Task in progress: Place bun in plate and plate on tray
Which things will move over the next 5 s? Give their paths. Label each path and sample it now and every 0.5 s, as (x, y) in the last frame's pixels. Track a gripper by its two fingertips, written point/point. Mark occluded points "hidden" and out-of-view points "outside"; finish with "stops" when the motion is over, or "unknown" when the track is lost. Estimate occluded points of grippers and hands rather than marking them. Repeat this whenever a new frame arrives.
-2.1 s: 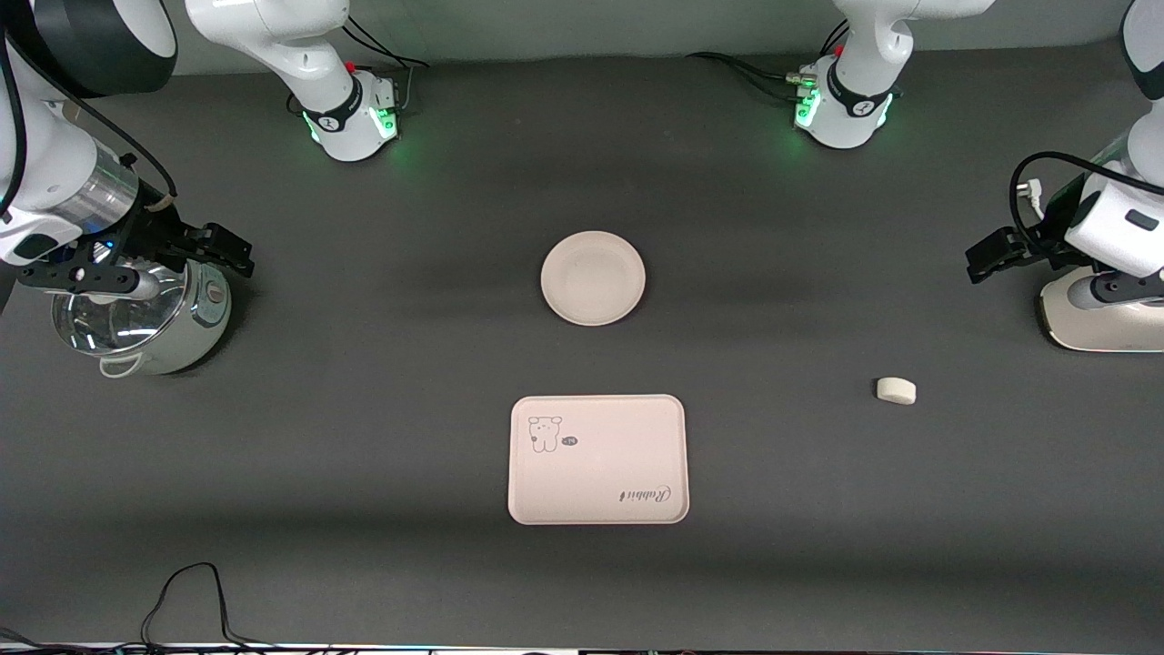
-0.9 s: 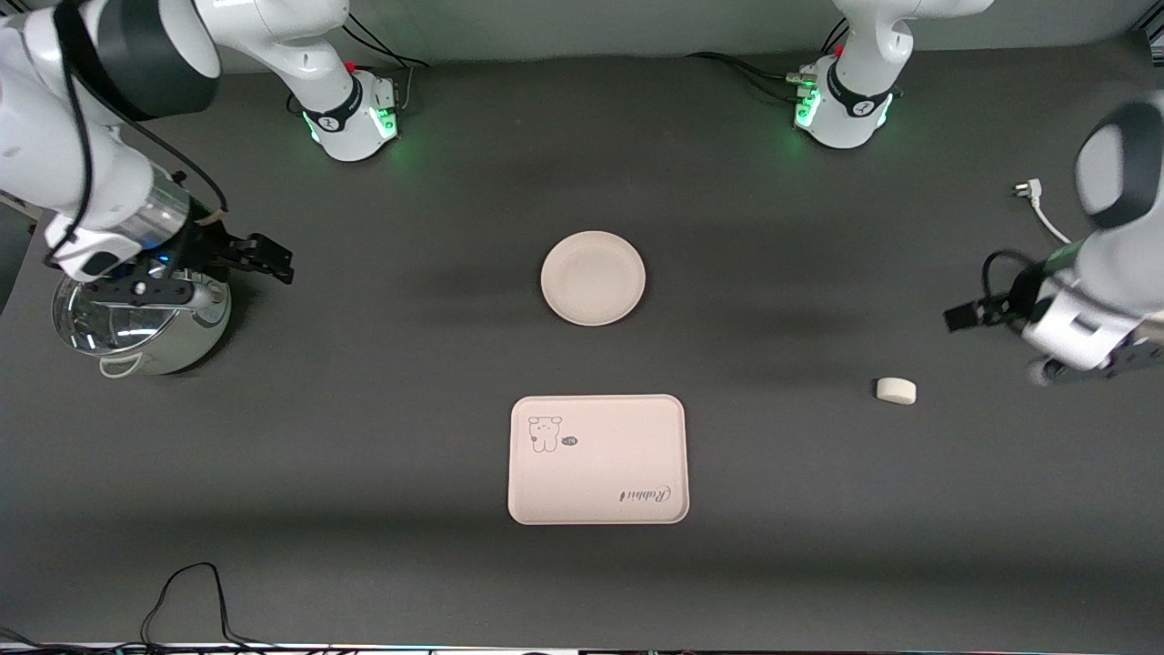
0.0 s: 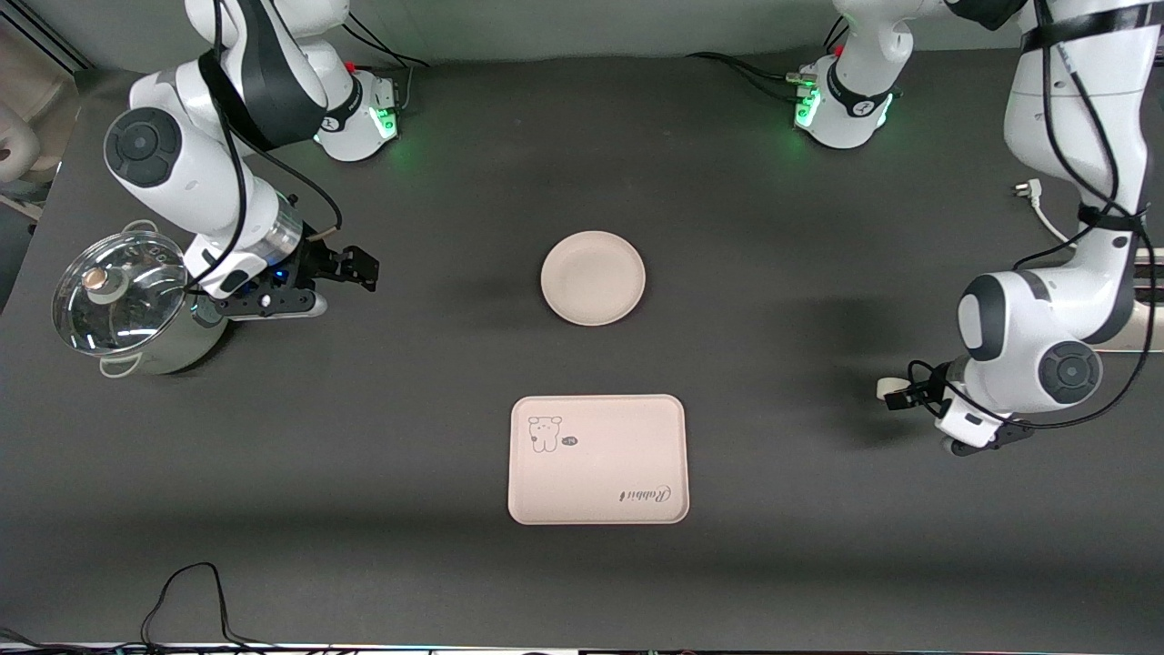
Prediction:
white bun: (895, 389) (895, 389) (898, 387) (935, 333) (998, 238) (873, 236) (673, 268) hidden hidden (591, 302) (591, 302)
robot's left gripper: (894, 398)/(941, 383) (882, 399)/(926, 384) (889, 396)/(911, 388) (914, 368)/(919, 366) (999, 247)/(1006, 245) (885, 239)/(891, 236) (658, 271)/(663, 268) (590, 273)/(594, 270) (589, 279)/(600, 269) (586, 293)/(619, 262) (720, 332)/(761, 294)
robot's right gripper: (315, 289)/(371, 286) (342, 295)/(396, 291) (353, 297)/(407, 294) (371, 296)/(424, 291) (371, 303)/(424, 297) (395, 297)/(447, 290) (417, 294)/(468, 284) (425, 301)/(475, 292) (428, 308)/(478, 300) (438, 316)/(487, 308) (473, 311)/(520, 306)

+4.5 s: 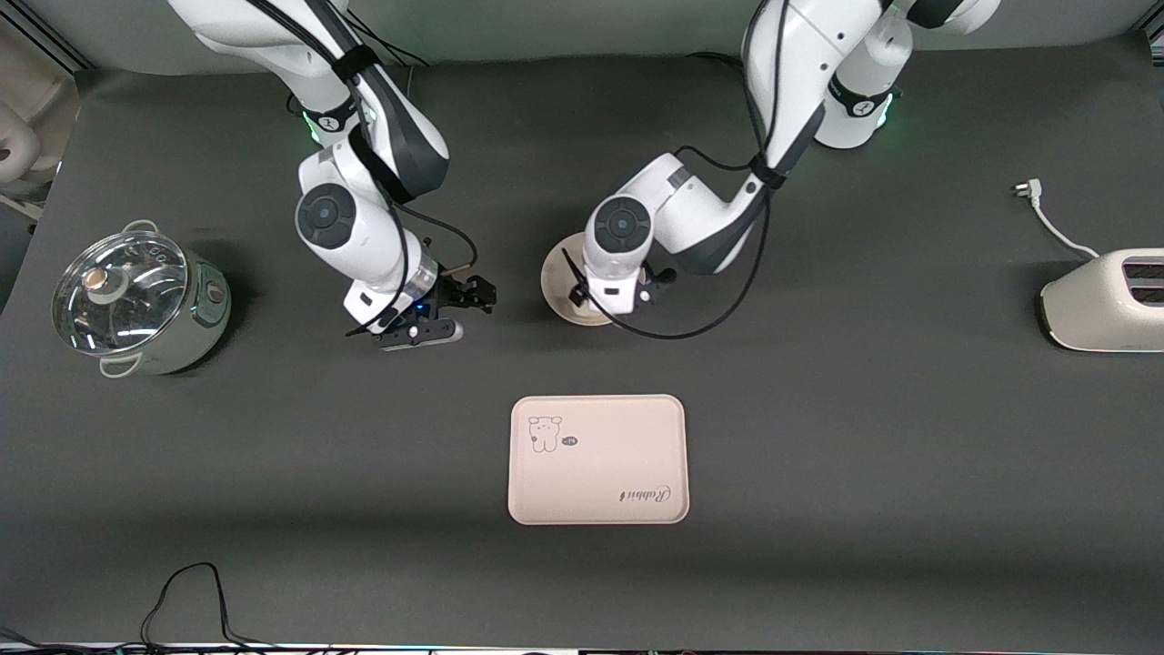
white bun: (591, 302) (591, 302) (591, 302) (591, 302) (591, 302) (594, 305) (601, 334) (607, 382) (604, 458) (601, 495) (602, 497)
round cream plate: (593, 278) (593, 278) (593, 278) (593, 278) (593, 278) (594, 280) (600, 306) (606, 348) (606, 422) (605, 462) (605, 466)
robot's left gripper: (586, 293)/(620, 262) (724, 332)/(766, 295) (895, 348)/(948, 319) (991, 306)/(1055, 287) (1012, 279)/(1085, 266) (1021, 264)/(1098, 254) (1024, 265)/(1101, 254) (1030, 267)/(1107, 256) (1041, 269)/(1121, 258) (1039, 276)/(1117, 266) (1046, 282)/(1119, 270)
robot's right gripper: (439, 316)/(488, 308) (474, 311)/(521, 306) (509, 293)/(552, 290) (527, 278)/(566, 274) (537, 279)/(557, 277) (545, 282)/(550, 282) (552, 302)/(554, 302) (546, 337)/(549, 338) (554, 414)/(557, 414) (552, 451)/(555, 451) (547, 451)/(563, 455)

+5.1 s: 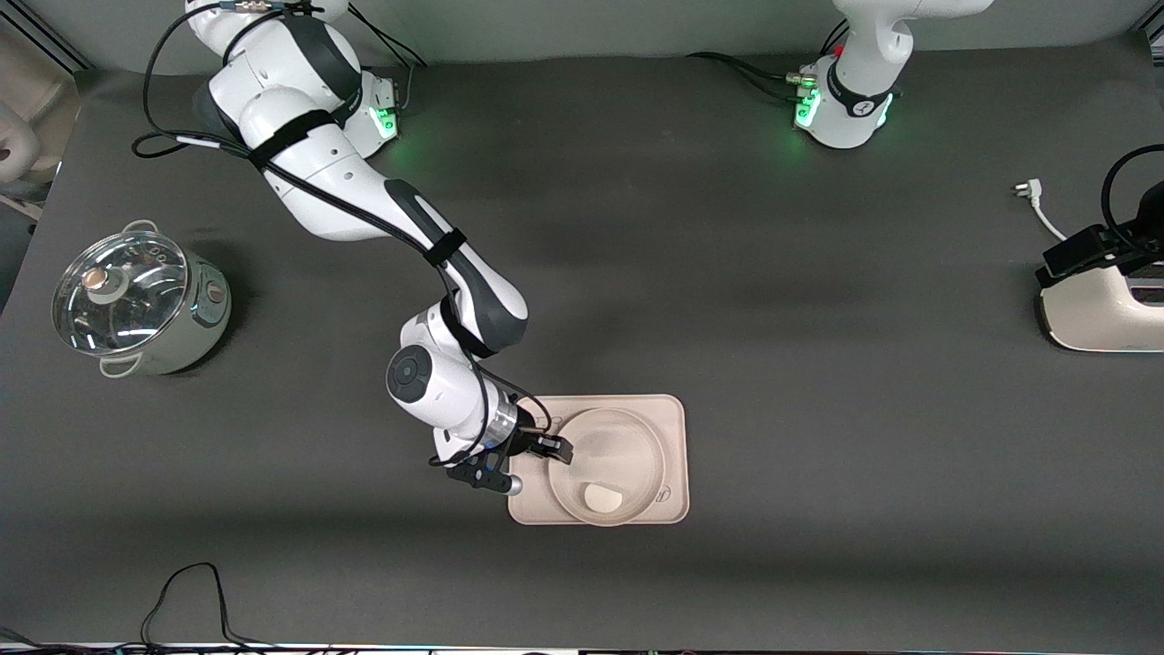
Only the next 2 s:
robot's left gripper: (1044, 280)/(1118, 269) (1007, 272)/(1082, 264) (1013, 256)/(1089, 246) stops
robot's right gripper: (544, 453)/(568, 458) (483, 455)/(532, 459) (323, 415)/(380, 419) (198, 331)/(258, 336) (171, 272)/(233, 277)

